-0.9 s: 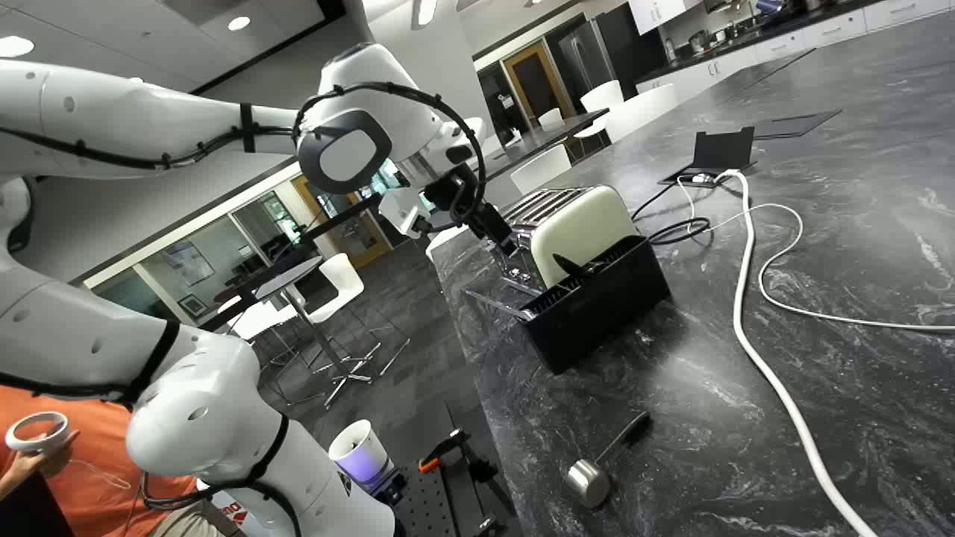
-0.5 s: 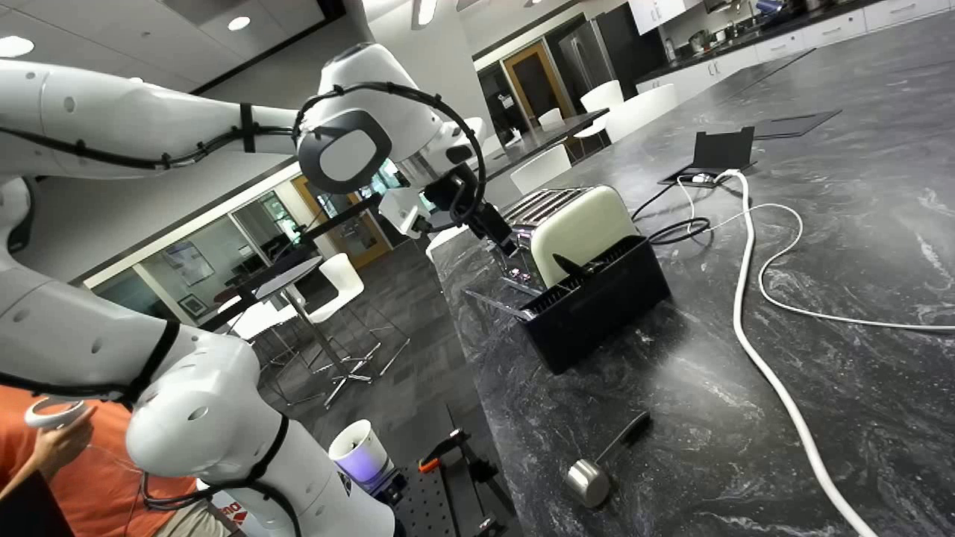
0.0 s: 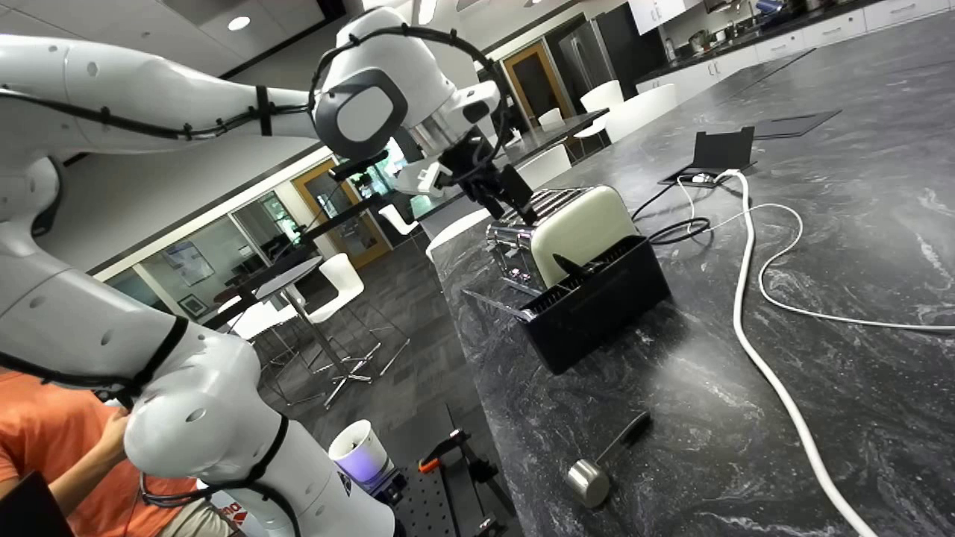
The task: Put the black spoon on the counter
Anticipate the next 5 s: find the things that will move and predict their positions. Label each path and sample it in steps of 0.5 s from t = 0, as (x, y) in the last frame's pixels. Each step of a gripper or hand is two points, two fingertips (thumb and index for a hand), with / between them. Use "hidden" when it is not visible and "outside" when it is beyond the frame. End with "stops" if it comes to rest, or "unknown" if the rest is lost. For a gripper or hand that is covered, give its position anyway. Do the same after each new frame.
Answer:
black serving spoon: (600, 277) (600, 277) (600, 277) (600, 277) (598, 276) (596, 273) (591, 264) (594, 240) (613, 235) (633, 230) (653, 236)
human hand: (119, 410)/(137, 413) outside outside outside outside outside outside (93, 397)/(122, 403) outside outside outside
gripper: (532, 221)/(501, 217) (587, 216)/(548, 224) (615, 244)/(579, 251) (612, 261)/(579, 265) (601, 265)/(572, 267) (597, 271)/(576, 272) (586, 260)/(581, 260) (576, 235)/(572, 236) (558, 192)/(554, 193) (579, 192)/(575, 193) (611, 256)/(608, 254)

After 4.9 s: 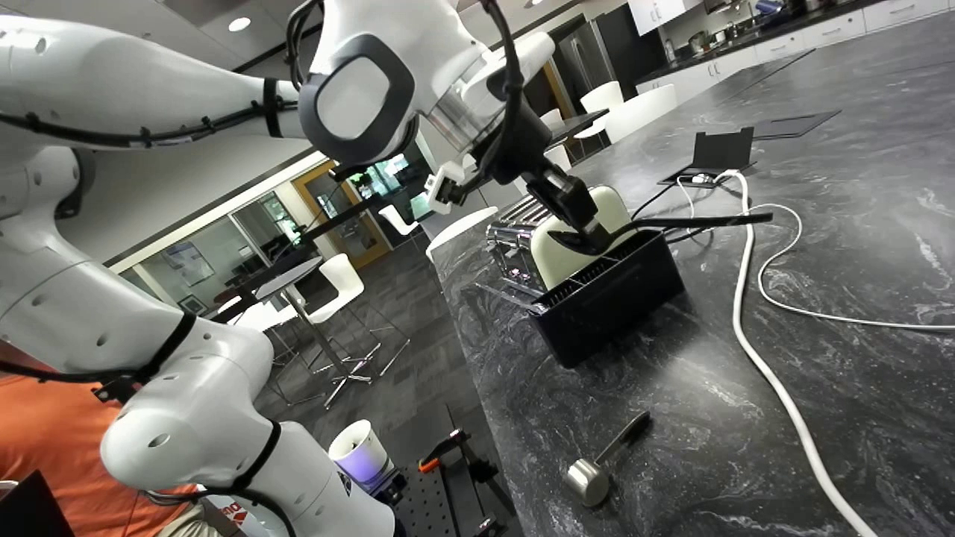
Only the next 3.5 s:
black serving spoon: (648, 227) (669, 260) (690, 294) (705, 330) (693, 374) (680, 418) (675, 439) (675, 439)
human hand: outside outside outside (92, 482)/(105, 497) (103, 482)/(116, 498) (114, 483)/(128, 499) (94, 468)/(106, 484) (46, 440)/(57, 454)
gripper: (606, 241)/(602, 239) (615, 272)/(613, 269) (614, 273)/(614, 269) (645, 314)/(647, 308) (649, 373)/(653, 367) (636, 398)/(641, 393) (637, 408)/(650, 394) (614, 371)/(651, 327)

